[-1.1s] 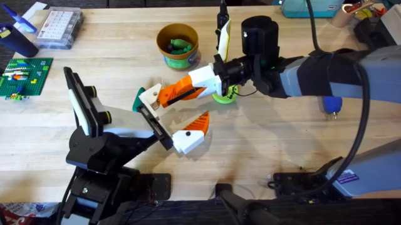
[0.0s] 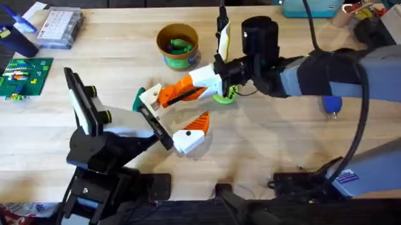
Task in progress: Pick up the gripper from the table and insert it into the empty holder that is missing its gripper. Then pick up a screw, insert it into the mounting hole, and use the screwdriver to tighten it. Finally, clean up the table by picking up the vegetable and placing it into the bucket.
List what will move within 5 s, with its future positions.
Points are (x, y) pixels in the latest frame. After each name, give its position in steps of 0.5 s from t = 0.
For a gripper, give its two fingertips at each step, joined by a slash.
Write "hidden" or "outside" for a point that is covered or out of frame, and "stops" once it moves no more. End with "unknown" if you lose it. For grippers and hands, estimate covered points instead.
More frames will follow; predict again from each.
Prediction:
small black screw: (164, 106) (163, 105) (157, 109) (156, 109) (155, 109) (154, 109) stops
right gripper: (162, 104)/(165, 107) (161, 103)/(164, 106) (155, 107)/(158, 110) (154, 107)/(157, 110) (153, 107)/(156, 110) (153, 107)/(155, 110) stops

